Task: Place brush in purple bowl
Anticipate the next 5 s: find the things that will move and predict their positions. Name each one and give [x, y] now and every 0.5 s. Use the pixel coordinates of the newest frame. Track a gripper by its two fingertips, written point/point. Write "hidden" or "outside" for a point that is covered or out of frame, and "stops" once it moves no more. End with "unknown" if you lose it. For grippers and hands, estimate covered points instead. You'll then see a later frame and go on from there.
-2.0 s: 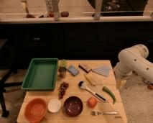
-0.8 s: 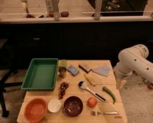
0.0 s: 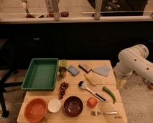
robot's right gripper: [118, 88]/[114, 71] [110, 87]/[109, 69] [102, 87]/[105, 70] [95, 88]/[100, 73] [91, 89]/[97, 75] [92, 89]/[97, 74] [90, 90]/[99, 77] [87, 91]/[97, 80] [86, 92]/[96, 81] [88, 92]/[99, 83] [87, 93]/[98, 84]

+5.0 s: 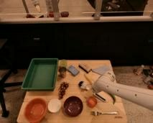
white dish brush with black grip: [92, 91] [92, 91] [92, 91] [92, 91] [92, 91] [92, 92] [92, 93] [92, 92] [92, 89] stops
robot's right gripper: [87, 93]/[98, 84] [86, 95]/[96, 85] [86, 96]/[94, 85] [86, 96]/[93, 85] [86, 96]/[92, 85] [88, 92]/[90, 88] [89, 91]/[89, 90] [89, 91]/[89, 90] [90, 87]/[90, 86] [90, 85]/[90, 85] [89, 86]/[90, 85]

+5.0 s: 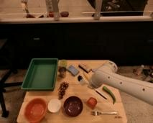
white dish brush with black grip: [92, 88] [90, 91] [87, 95] [86, 98] [85, 99] [83, 101] [77, 103] [74, 104] stops
robot's right gripper: [89, 86]/[90, 85] [88, 88]/[88, 87] [84, 94]/[84, 93] [83, 95]/[83, 94] [83, 95]/[83, 94] [80, 98]/[80, 97] [74, 101]/[74, 100] [70, 101]/[71, 100] [71, 101]/[71, 100] [71, 101]/[72, 100] [68, 106]/[74, 96]

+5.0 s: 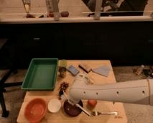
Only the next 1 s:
robot's right gripper: [68, 106]/[74, 96] [67, 109]/[75, 93] [67, 109]/[75, 93]

